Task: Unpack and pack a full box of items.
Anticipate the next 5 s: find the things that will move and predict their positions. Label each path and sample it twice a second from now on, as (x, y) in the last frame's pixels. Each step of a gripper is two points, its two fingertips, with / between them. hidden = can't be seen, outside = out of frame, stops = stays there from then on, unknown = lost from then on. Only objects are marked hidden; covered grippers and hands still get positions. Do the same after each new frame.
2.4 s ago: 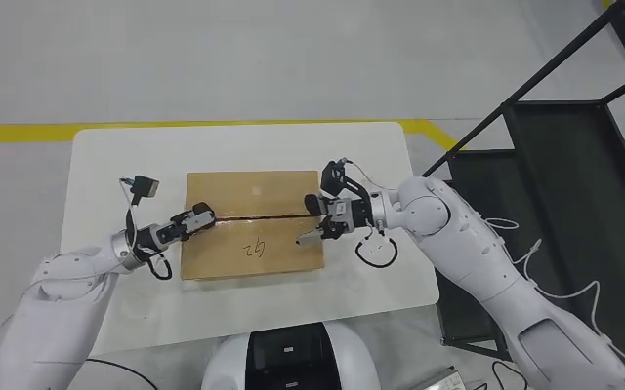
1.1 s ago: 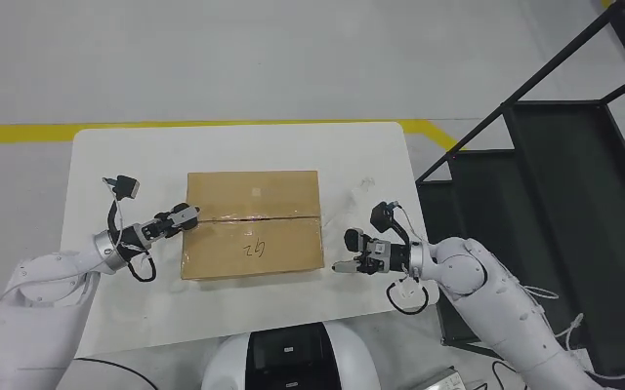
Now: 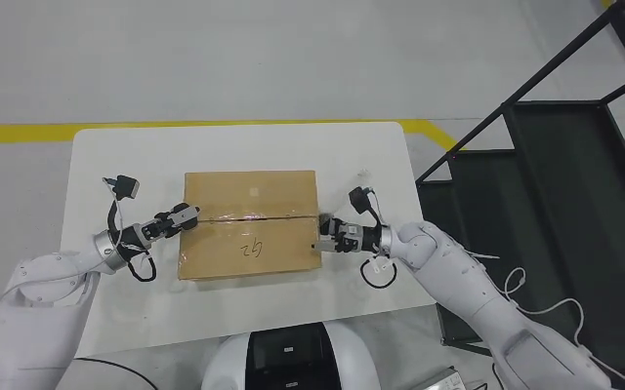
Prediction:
brown cardboard box: (250, 224) (250, 224) (250, 224) (250, 224) (239, 225) (239, 225) (239, 225) (239, 225) (257, 225) (275, 225) (277, 225)
clear tape strip: (342, 199) (341, 196) (335, 198) (326, 199) (310, 204) (311, 199) (313, 195) (313, 194) (326, 193) (342, 192) (352, 191)
robot's left gripper: (193, 213)/(197, 211) (193, 213)/(197, 211) (193, 213)/(197, 211) (194, 213)/(199, 210) (192, 215)/(194, 211) (176, 207)/(173, 201) (160, 211)/(159, 199) (169, 218)/(177, 204) (196, 223)/(210, 213) (215, 225)/(230, 216) (199, 215)/(185, 217)
robot's right gripper: (314, 247)/(316, 221) (324, 242)/(324, 215) (328, 234)/(327, 204) (313, 247)/(312, 209) (285, 251)/(290, 211) (282, 244)/(297, 204) (295, 225)/(306, 189) (299, 212)/(307, 188) (315, 192)/(315, 191) (332, 192)/(332, 192) (348, 180)/(348, 180)

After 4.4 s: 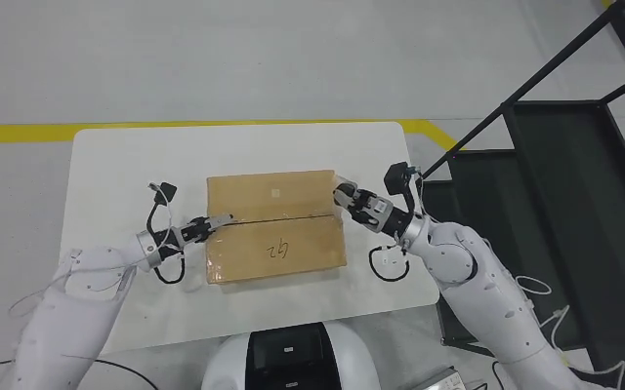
clear tape strip: (341, 193) (347, 190) (373, 193) (373, 193) (377, 192) (379, 191) (363, 191) (340, 197) (324, 207) (316, 210) (313, 210)
robot's left gripper: (215, 225)/(231, 217) (193, 209)/(185, 207) (223, 219)/(218, 217) (226, 214)/(215, 215) (238, 228)/(239, 226) (232, 225)/(237, 220) (234, 227)/(239, 223) (235, 228)/(240, 224) (236, 229)/(240, 225) (235, 226)/(238, 222) (173, 201)/(142, 199)
robot's right gripper: (332, 191)/(332, 191) (339, 184)/(340, 184) (377, 173)/(377, 173) (377, 174)/(378, 174) (380, 175)/(380, 175) (391, 168)/(391, 167) (359, 180)/(359, 179) (322, 191)/(322, 191) (299, 207)/(300, 206) (288, 215)/(295, 208) (278, 235)/(313, 196)

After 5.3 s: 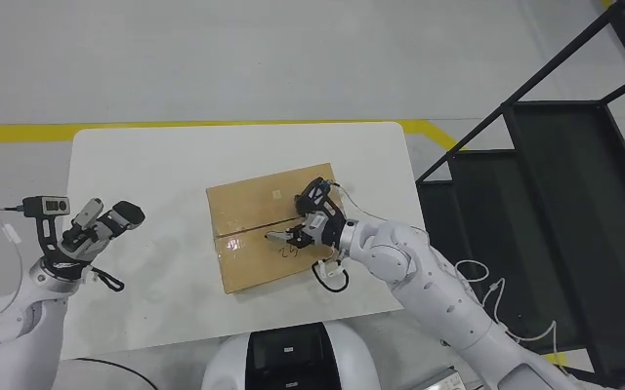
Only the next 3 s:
clear tape strip: (311, 210) (302, 215) (293, 218) (283, 221) (277, 222) stops
robot's left gripper: (140, 204)/(95, 203) (134, 204)/(87, 206) (132, 206)/(86, 208) (123, 206)/(74, 208) (119, 207)/(71, 209) (124, 206)/(77, 206) (124, 206)/(76, 206)
robot's right gripper: (266, 239)/(297, 200) (250, 265)/(277, 218) (231, 267)/(258, 218) (214, 281)/(240, 228) (201, 280)/(227, 225) (206, 270)/(233, 220) (195, 271)/(221, 219)

